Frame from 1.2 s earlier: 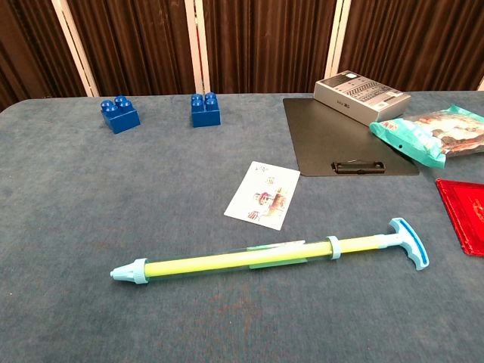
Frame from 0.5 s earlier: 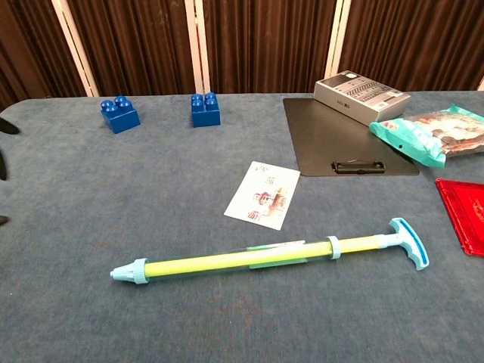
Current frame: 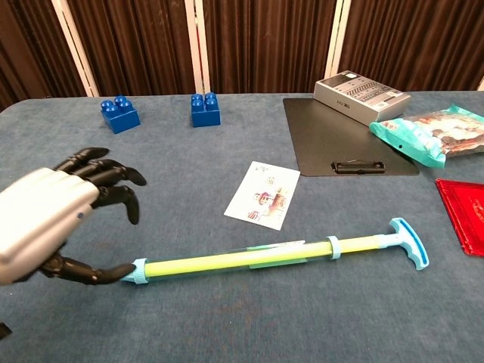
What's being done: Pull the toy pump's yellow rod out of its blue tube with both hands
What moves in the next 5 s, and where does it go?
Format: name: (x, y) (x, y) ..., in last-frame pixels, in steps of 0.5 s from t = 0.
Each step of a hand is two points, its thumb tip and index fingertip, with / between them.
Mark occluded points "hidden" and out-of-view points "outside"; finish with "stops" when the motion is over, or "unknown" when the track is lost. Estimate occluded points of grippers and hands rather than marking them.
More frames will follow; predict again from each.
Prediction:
blue and yellow toy pump: (272, 255) (273, 254) (275, 252) (276, 241) (271, 224) (272, 224) (279, 229) (305, 247) (315, 250) (316, 249) (318, 247)
left robot hand: (134, 267)/(135, 222) (165, 279)/(168, 237) (165, 269)/(167, 235) (157, 258)/(156, 234) (161, 254)/(156, 235) (164, 252)/(159, 234) (170, 255)/(165, 236) (185, 271)/(181, 249) (194, 276)/(189, 254) (196, 274)/(191, 253) (197, 269)/(193, 248)
right robot hand: outside outside outside outside outside outside (429, 254)/(407, 196) (388, 258)/(369, 208) (391, 247)/(377, 212) (411, 236)/(397, 210) (418, 245)/(405, 219)

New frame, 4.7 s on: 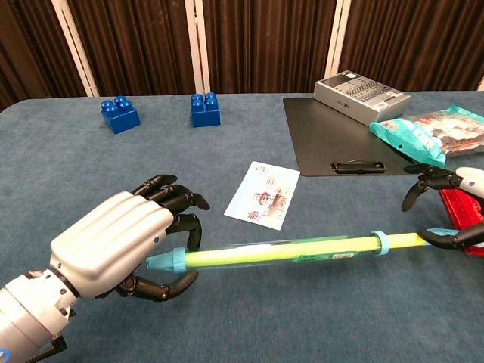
blue and yellow toy pump: (318, 249) (318, 246) (322, 243) (317, 222) (305, 204) (296, 195) (292, 190) (291, 185) (297, 186) (303, 196) (311, 219)
left robot hand: (197, 272)/(192, 252) (198, 267)/(194, 246) (199, 261)/(195, 239) (178, 249)/(176, 224) (149, 241)/(149, 213) (128, 243)/(129, 213) (107, 247)/(111, 217) (97, 253)/(101, 222) (105, 262)/(110, 228) (111, 265)/(119, 224) (113, 246)/(136, 175)
right robot hand: (419, 234)/(403, 209) (418, 253)/(406, 225) (421, 258)/(426, 232) (445, 228)/(461, 203) (464, 197)/(481, 169) (471, 176)/(482, 152) outside outside outside outside outside

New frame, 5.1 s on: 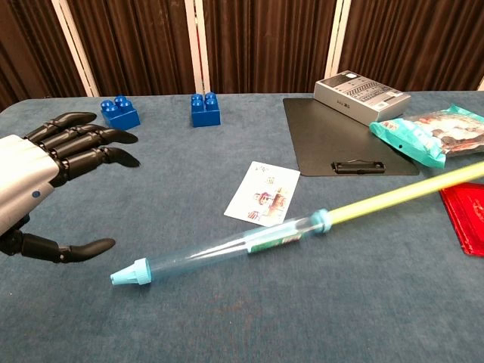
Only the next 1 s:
left robot hand: (113, 242)/(139, 165) (67, 219)/(83, 146) outside

